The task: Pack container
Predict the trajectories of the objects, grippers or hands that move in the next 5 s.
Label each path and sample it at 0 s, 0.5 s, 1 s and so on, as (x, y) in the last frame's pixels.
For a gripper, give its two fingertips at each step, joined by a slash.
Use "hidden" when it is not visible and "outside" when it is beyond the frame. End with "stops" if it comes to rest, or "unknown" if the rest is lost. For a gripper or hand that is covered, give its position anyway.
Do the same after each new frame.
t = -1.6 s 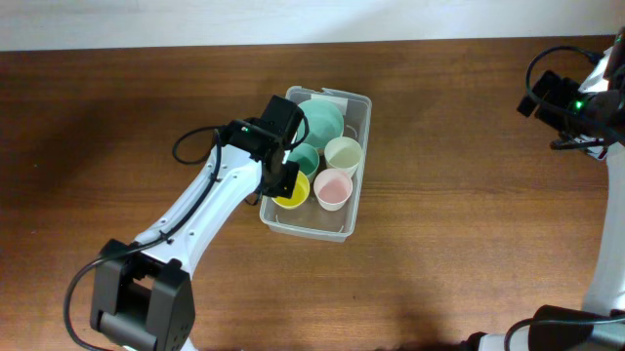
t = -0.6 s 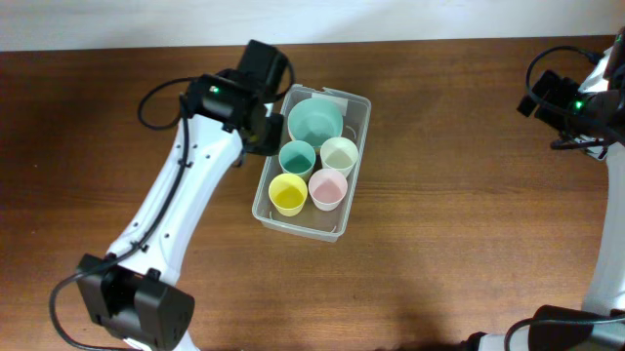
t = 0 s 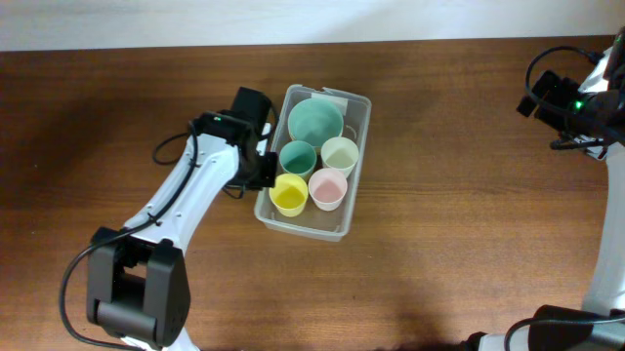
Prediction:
clear plastic container: (313, 162) (328, 162) (340, 163) stops
yellow cup: (289, 194) (308, 198) (323, 202) stops
robot's left gripper: (258, 184)/(260, 184) (286, 191)/(288, 191) (337, 187)/(342, 189) (356, 208)/(360, 210) (364, 202)/(367, 204) (327, 162)/(353, 175) (161, 144)/(198, 136) (115, 151)/(169, 133) stops
robot's right gripper: (523, 100)/(572, 130) (523, 100)/(572, 130) (524, 100)/(572, 130) (523, 100)/(572, 130) (523, 100)/(572, 130) (524, 100)/(572, 130) (524, 100)/(572, 130) (524, 100)/(572, 130) (523, 101)/(571, 130) (497, 83)/(565, 80) (460, 200)/(519, 190)

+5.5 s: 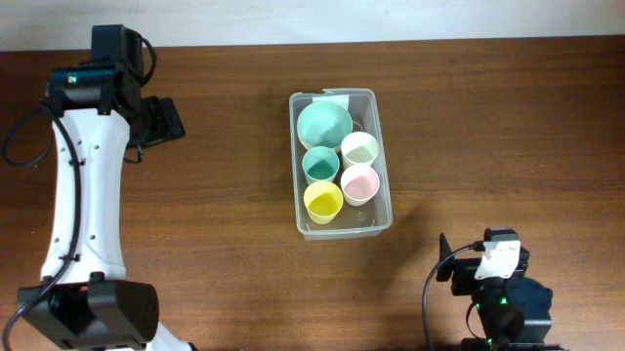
robot's left gripper: (114, 151)/(168, 133) (114, 151)/(168, 133) (114, 151)/(168, 133) (108, 143)/(163, 123) (75, 161)/(138, 138) (114, 240)/(170, 221) (136, 252)/(188, 237) (139, 246)/(189, 232) stops

